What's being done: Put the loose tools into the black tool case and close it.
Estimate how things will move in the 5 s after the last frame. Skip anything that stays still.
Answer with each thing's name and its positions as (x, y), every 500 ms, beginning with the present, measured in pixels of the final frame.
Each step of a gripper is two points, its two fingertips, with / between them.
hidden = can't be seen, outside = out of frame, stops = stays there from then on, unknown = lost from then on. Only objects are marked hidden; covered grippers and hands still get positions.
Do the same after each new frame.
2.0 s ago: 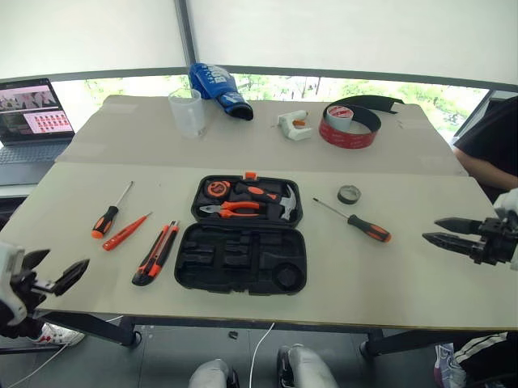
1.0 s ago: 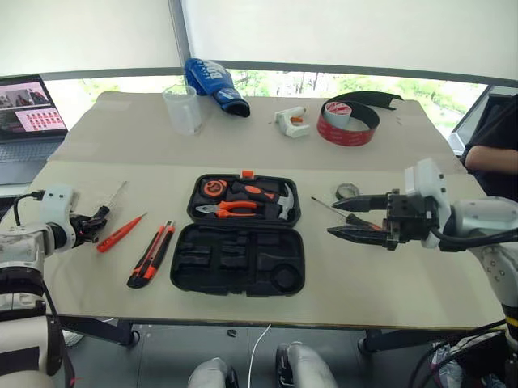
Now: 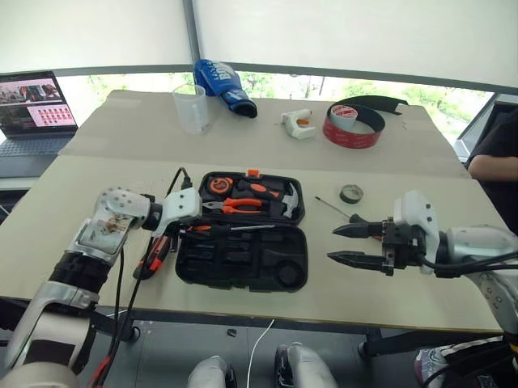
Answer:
black and orange screwdriver: (224, 230) (230, 229) (234, 229) (234, 229) (238, 231) (236, 231) (236, 230) (232, 231) stops
black and orange screwdriver: (360, 222) (364, 224) (364, 224) (364, 224) (366, 226) (365, 226) (365, 225) (364, 210) (288, 228) (270, 237) (265, 242)
orange voltage tester pen: (127, 233) (133, 229) (133, 229) (133, 229) (138, 227) (135, 226) (134, 227) (129, 229) (136, 226) (135, 226) (130, 227)
orange and black utility knife: (157, 250) (161, 247) (162, 247) (161, 247) (167, 247) (165, 247) (163, 247) (159, 249) (163, 247) (162, 247) (159, 249)
left gripper: (209, 227)/(206, 236) (217, 225)/(215, 234) (232, 214)/(231, 224) (240, 222)/(237, 229) (243, 224)/(240, 233) (231, 202)/(231, 237) (231, 212)/(231, 251) (216, 220)/(213, 260) (198, 226)/(200, 265) stops
right gripper: (332, 232)/(327, 255) (333, 231)/(325, 254) (333, 230)/(325, 251) (331, 229)/(324, 251) (343, 229)/(334, 249) (402, 228)/(388, 243) (385, 228)/(371, 238) (381, 215)/(371, 225) (306, 224)/(304, 238) (284, 229)/(282, 244) (275, 230)/(271, 248)

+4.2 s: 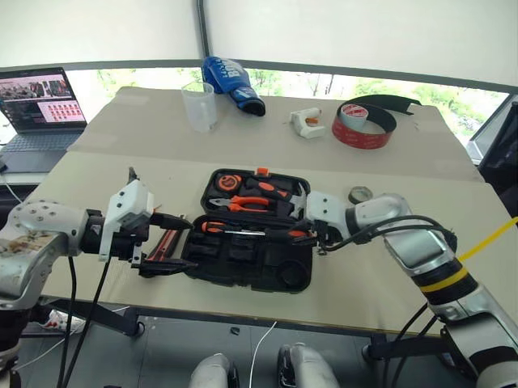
black and orange screwdriver: (236, 230) (233, 230) (231, 230) (230, 231) (229, 231) (224, 232) (229, 231) (233, 230) stops
black and orange screwdriver: (273, 234) (268, 239) (264, 242) (264, 243) (262, 245) (258, 245) (262, 245) (266, 244) stops
orange voltage tester pen: (138, 225) (133, 226) (129, 227) (129, 228) (128, 229) (120, 232) (125, 228) (131, 225) (136, 215) (177, 213) (227, 237)
orange and black utility knife: (164, 246) (161, 248) (158, 249) (158, 249) (157, 250) (152, 251) (156, 249) (159, 247) (161, 246) stops
small black tape roll: (360, 196) (356, 194) (352, 192) (352, 193) (350, 193) (347, 192) (352, 193) (356, 195) stops
black tool case: (251, 231) (247, 231) (244, 231) (244, 231) (243, 232) (239, 233) (242, 232) (246, 231) stops
left gripper: (194, 226)/(198, 265) (195, 225)/(200, 263) (196, 223)/(201, 261) (196, 222)/(201, 259) (189, 224)/(198, 259) (122, 257)/(147, 277) (117, 235)/(140, 255) (111, 213)/(133, 232) (135, 209)/(143, 218) (173, 208)/(175, 217) (220, 230)/(217, 242)
right gripper: (289, 229)/(289, 242) (280, 230)/(278, 246) (271, 232)/(267, 247) (261, 238)/(260, 244) (265, 237)/(265, 246) (316, 215)/(314, 238) (308, 221)/(305, 245) (299, 226)/(296, 251) (309, 227)/(302, 251) (318, 229)/(310, 251) (324, 227)/(314, 248)

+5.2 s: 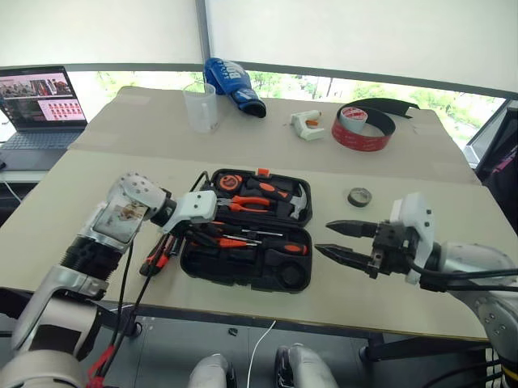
orange and black utility knife: (163, 245) (163, 245) (163, 245) (163, 245) (163, 245) (161, 246) (165, 245) (164, 246) (163, 243) (202, 228) (225, 246)
left gripper: (223, 235)/(219, 246) (224, 230)/(218, 241) (224, 223)/(221, 230) (227, 233)/(224, 239) (230, 238)/(227, 243) (225, 227)/(223, 233) (131, 251)/(154, 267) (138, 255)/(165, 271) (153, 248)/(168, 258) (187, 229)/(191, 245) (208, 236)/(205, 257)
right gripper: (325, 225)/(314, 246) (324, 227)/(313, 248) (320, 226)/(309, 246) (320, 222)/(308, 241) (325, 219)/(312, 237) (322, 219)/(309, 237) (299, 226)/(293, 249) (289, 228)/(287, 253) (294, 230)/(290, 254) (301, 240)/(295, 265) (307, 242)/(299, 267)

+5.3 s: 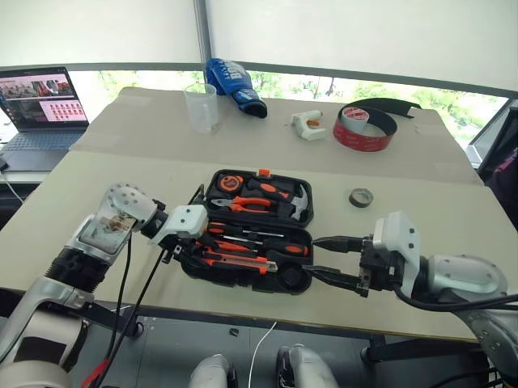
small black tape roll: (361, 197) (361, 197) (361, 197) (359, 197) (360, 197) (361, 198) (362, 198) (357, 196) (356, 197) (349, 206) (311, 244)
left gripper: (218, 245)/(210, 268) (222, 227)/(208, 267) (226, 255)/(222, 262) (226, 260)/(222, 266) (230, 259)/(226, 264) (237, 256)/(233, 262) (236, 250)/(232, 259) (225, 220)/(225, 248) (219, 208)/(224, 244) (216, 213)/(222, 251) (222, 240)/(218, 281)
right gripper: (312, 242)/(302, 267) (312, 239)/(302, 264) (309, 237)/(299, 260) (311, 234)/(299, 258) (312, 235)/(301, 258) (313, 235)/(301, 258) (320, 237)/(309, 259) (346, 211)/(335, 228) (351, 192)/(342, 204) (345, 202)/(339, 212) (308, 244)/(302, 259)

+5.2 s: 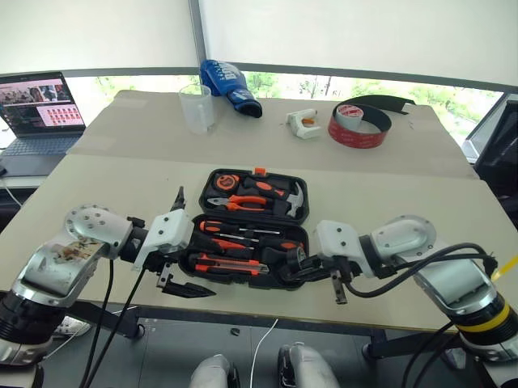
black and orange screwdriver: (235, 230) (235, 230) (236, 230) (235, 230) (248, 239) (250, 241) (247, 245) (245, 247) (244, 249) (243, 249) (246, 236)
black and orange screwdriver: (267, 242) (268, 242) (269, 242) (269, 243) (284, 248) (286, 250) (282, 257) (280, 261) (279, 262) (277, 261) (281, 246)
orange voltage tester pen: (223, 244) (223, 244) (223, 244) (222, 245) (239, 257) (241, 261) (236, 264) (232, 266) (231, 267) (230, 267) (236, 254)
orange and black utility knife: (228, 265) (229, 265) (230, 265) (230, 266) (251, 278) (255, 282) (248, 286) (244, 289) (242, 291) (241, 291) (248, 275)
small black tape roll: (296, 259) (293, 265) (291, 271) (290, 273) (314, 275) (318, 276) (312, 285) (308, 292) (308, 292) (306, 292) (310, 273)
black tool case: (248, 230) (249, 230) (250, 230) (249, 231) (264, 237) (266, 239) (263, 245) (261, 248) (259, 249) (258, 248) (263, 227)
left gripper: (224, 251)/(216, 293) (204, 240)/(202, 271) (178, 225)/(183, 242) (187, 222)/(188, 229) (202, 248)/(202, 254) (204, 249)/(203, 254) (199, 251)/(197, 258) (187, 227)/(193, 237) (211, 201)/(214, 207) (214, 200)/(213, 205) (209, 185)/(209, 191)
right gripper: (293, 261)/(287, 278) (306, 248)/(302, 260) (323, 229)/(321, 235) (316, 224)/(315, 228) (301, 249)/(300, 253) (322, 244)/(322, 247) (330, 256)/(330, 261) (339, 238)/(333, 249) (315, 212)/(312, 219) (310, 208)/(310, 213) (317, 189)/(317, 194)

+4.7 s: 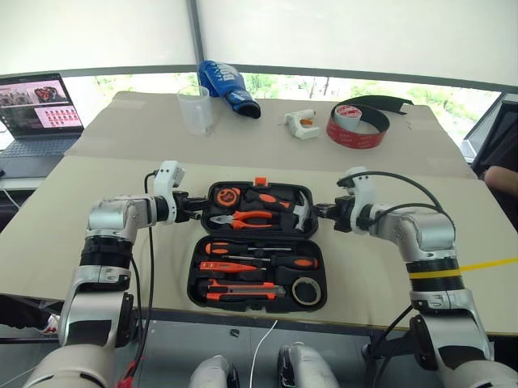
black and orange screwdriver: (242, 249) (249, 227) (250, 223) (249, 220) (251, 220) (253, 215) (253, 211) (249, 211) (246, 211) (248, 212) (247, 226)
black and orange screwdriver: (277, 261) (283, 236) (284, 230) (282, 225) (284, 226) (287, 223) (287, 220) (282, 219) (279, 219) (281, 221) (282, 235)
orange voltage tester pen: (230, 267) (240, 245) (240, 237) (238, 229) (239, 230) (243, 227) (244, 225) (240, 226) (236, 226) (238, 227) (236, 240)
orange and black utility knife: (241, 291) (253, 264) (253, 254) (246, 238) (248, 242) (252, 243) (253, 243) (250, 244) (248, 245) (249, 245) (247, 259)
small black tape roll: (306, 291) (313, 260) (313, 249) (312, 236) (313, 241) (313, 243) (310, 243) (307, 243) (305, 242) (306, 245) (308, 259)
black tool case: (258, 247) (265, 214) (268, 210) (266, 210) (268, 210) (270, 210) (268, 209) (264, 209) (261, 209) (263, 210) (262, 224)
left gripper: (210, 200)/(209, 205) (209, 175)/(209, 181) (206, 183)/(206, 188) (204, 191)/(204, 197) (168, 215)/(190, 234) (168, 210)/(190, 225) (181, 189)/(203, 196) (187, 178)/(209, 188) (177, 177)/(197, 188) (196, 210)/(201, 217) (199, 237)/(198, 243)
right gripper: (313, 207)/(313, 212) (320, 177)/(320, 183) (326, 185)/(325, 190) (329, 195)/(317, 209) (356, 216)/(340, 232) (353, 217)/(338, 232) (342, 191)/(326, 199) (338, 183)/(323, 190) (348, 183)/(338, 188) (331, 216)/(328, 221) (326, 241)/(326, 247)

